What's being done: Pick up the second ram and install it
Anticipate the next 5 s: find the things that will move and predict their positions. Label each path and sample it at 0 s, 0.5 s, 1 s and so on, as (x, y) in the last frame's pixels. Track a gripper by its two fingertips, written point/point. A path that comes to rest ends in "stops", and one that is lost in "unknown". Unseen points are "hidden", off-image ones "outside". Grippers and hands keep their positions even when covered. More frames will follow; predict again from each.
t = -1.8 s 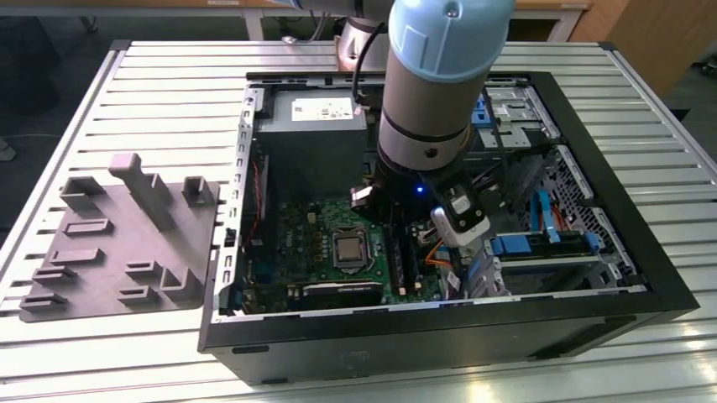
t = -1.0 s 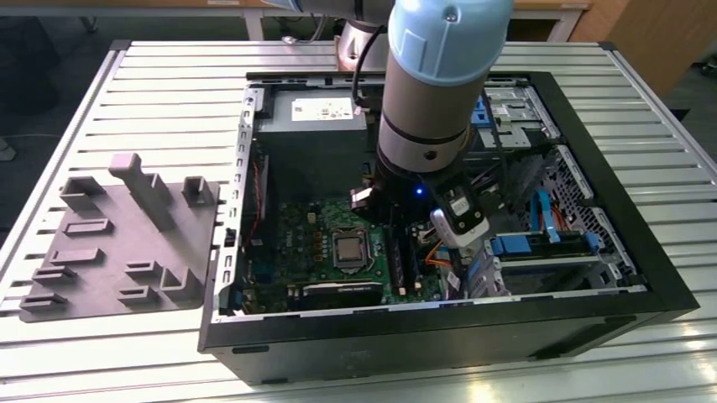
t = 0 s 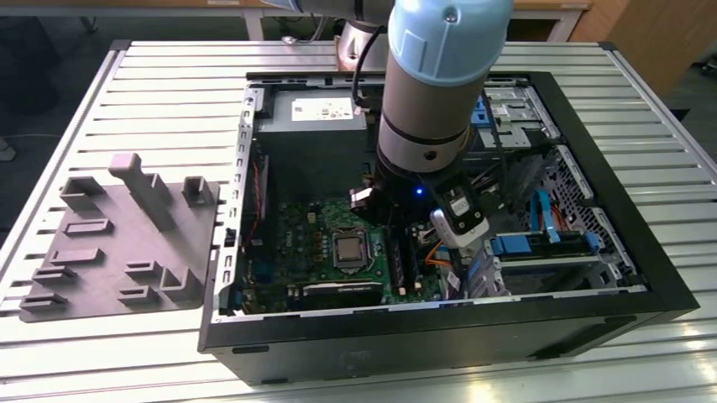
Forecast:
gripper: (396, 231)/(395, 231) (399, 231)/(392, 231) (400, 227)/(393, 227) (401, 222)/(394, 223) (401, 222)/(394, 223) (398, 222)/(397, 222) (398, 222)/(397, 222) (398, 221)/(398, 221) (398, 221)/(398, 221) (397, 218)/(397, 218) (396, 212)/(396, 212)

